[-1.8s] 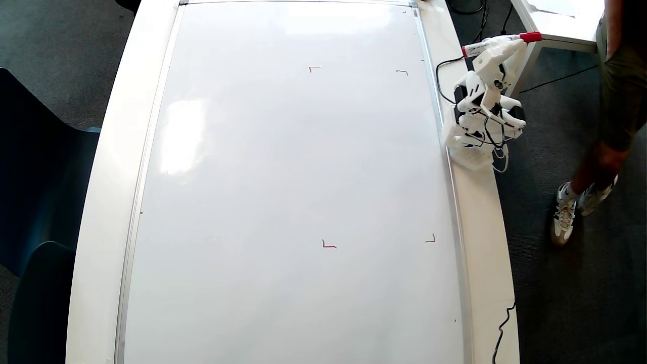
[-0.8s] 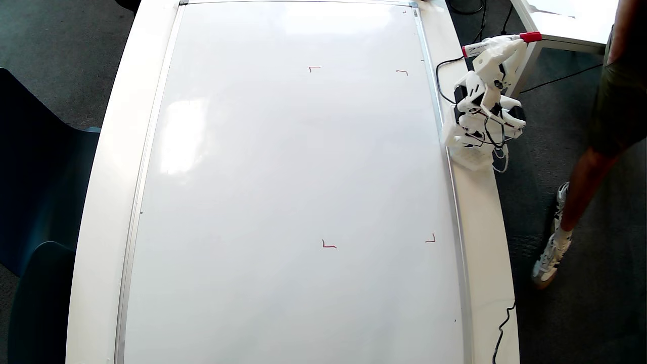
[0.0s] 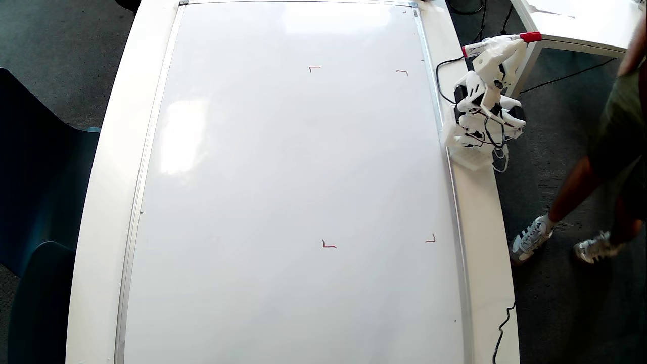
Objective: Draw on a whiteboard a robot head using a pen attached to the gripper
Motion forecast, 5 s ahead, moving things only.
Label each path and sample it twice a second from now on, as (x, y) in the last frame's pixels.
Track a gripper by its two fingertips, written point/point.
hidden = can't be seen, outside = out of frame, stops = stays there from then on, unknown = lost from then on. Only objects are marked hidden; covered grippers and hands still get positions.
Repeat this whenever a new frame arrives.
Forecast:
red and white marker pen: (496, 44) (496, 44) (496, 44) (496, 44) (496, 44) (496, 44) (496, 44) (501, 26) (506, 3) (460, 45) (413, 87)
red marker cap: (531, 37) (531, 37) (531, 37) (531, 37) (531, 37) hidden hidden hidden (642, 24) stops
gripper: (526, 46)/(526, 46) (526, 46)/(526, 46) (526, 46)/(526, 46) (526, 46)/(526, 46) (526, 46)/(526, 46) (526, 46)/(526, 46) (526, 46)/(526, 46) (533, 41)/(533, 41) outside outside (384, 95)/(384, 95)

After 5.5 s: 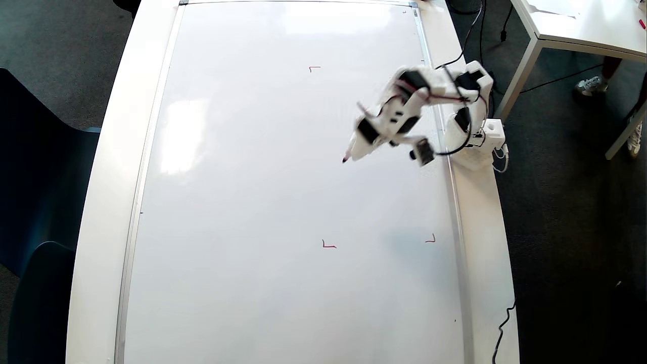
red and white marker pen: (367, 128) (355, 144) (342, 159) (334, 173) (343, 173) (367, 166) (396, 160) (409, 158) (393, 159) (373, 160) (374, 161)
gripper: (353, 164)/(353, 164) (331, 186)/(331, 186) (321, 197)/(321, 197) (330, 206)/(330, 206) (342, 208)/(342, 208) (371, 203)/(371, 203) (403, 193)/(403, 193) (413, 191)/(413, 191) (385, 201)/(385, 201) (360, 204)/(360, 204) (400, 188)/(400, 188)

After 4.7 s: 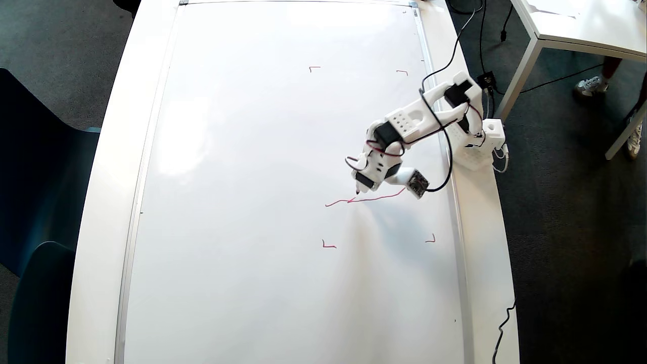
red and white marker pen: (365, 161) (380, 161) (394, 161) (398, 150) (391, 117) (389, 93) (373, 83) (357, 72) (341, 62) (330, 88) (323, 117)
gripper: (366, 195)/(366, 195) (408, 188)/(408, 188) (410, 196)/(410, 196) (405, 180)/(405, 180) (398, 149)/(398, 149) (394, 123)/(394, 123) (389, 100)/(389, 100) (379, 88)/(379, 88) (342, 89)/(342, 89) (325, 106)/(325, 106) (321, 150)/(321, 150)

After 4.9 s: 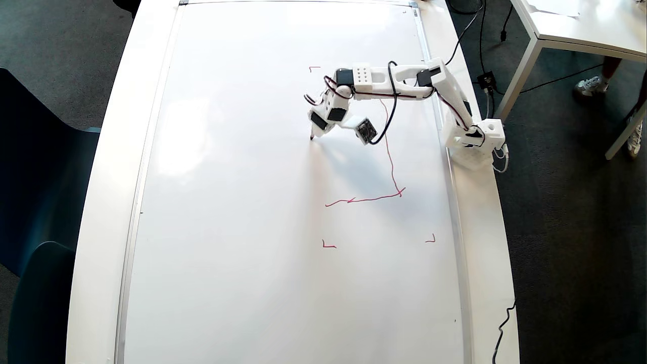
red and white marker pen: (321, 108) (329, 144) (337, 169) (348, 155) (351, 147) (345, 152) (342, 158) (345, 151) (349, 141) (353, 130) (349, 141)
gripper: (320, 139)/(320, 139) (331, 183)/(331, 183) (340, 202)/(340, 202) (335, 189)/(335, 189) (357, 182)/(357, 182) (346, 185)/(346, 185) (343, 191)/(343, 191) (361, 187)/(361, 187) (364, 183)/(364, 183) (355, 163)/(355, 163) (340, 166)/(340, 166)

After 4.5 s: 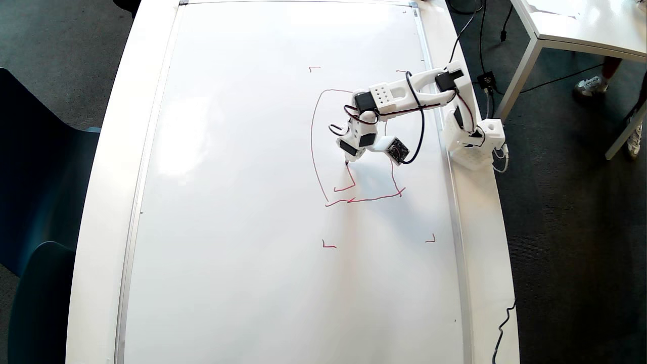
red and white marker pen: (353, 130) (349, 141) (346, 151) (345, 145) (349, 117) (351, 94) (349, 100) (342, 102) (336, 102) (334, 95) (336, 82)
gripper: (355, 163)/(355, 163) (340, 166)/(340, 166) (343, 180)/(343, 180) (344, 189)/(344, 189) (351, 140)/(351, 140) (351, 125)/(351, 125) (348, 131)/(348, 131) (343, 132)/(343, 132) (330, 132)/(330, 132) (331, 122)/(331, 122) (335, 111)/(335, 111)

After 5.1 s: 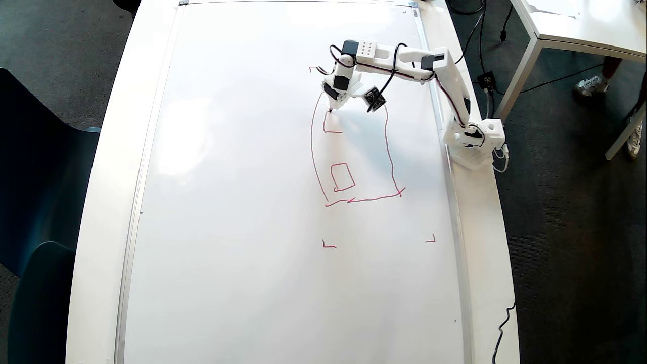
red and white marker pen: (338, 82) (357, 88) (356, 97) (349, 98) (350, 100) (370, 108) (374, 116) (376, 119) (370, 121) (367, 120) (369, 115)
gripper: (338, 111)/(338, 111) (360, 115)/(360, 115) (358, 129)/(358, 129) (349, 130)/(349, 130) (348, 126)/(348, 126) (371, 140)/(371, 140) (376, 148)/(376, 148) (378, 151)/(378, 151) (375, 153)/(375, 153) (363, 153)/(363, 153) (364, 142)/(364, 142)

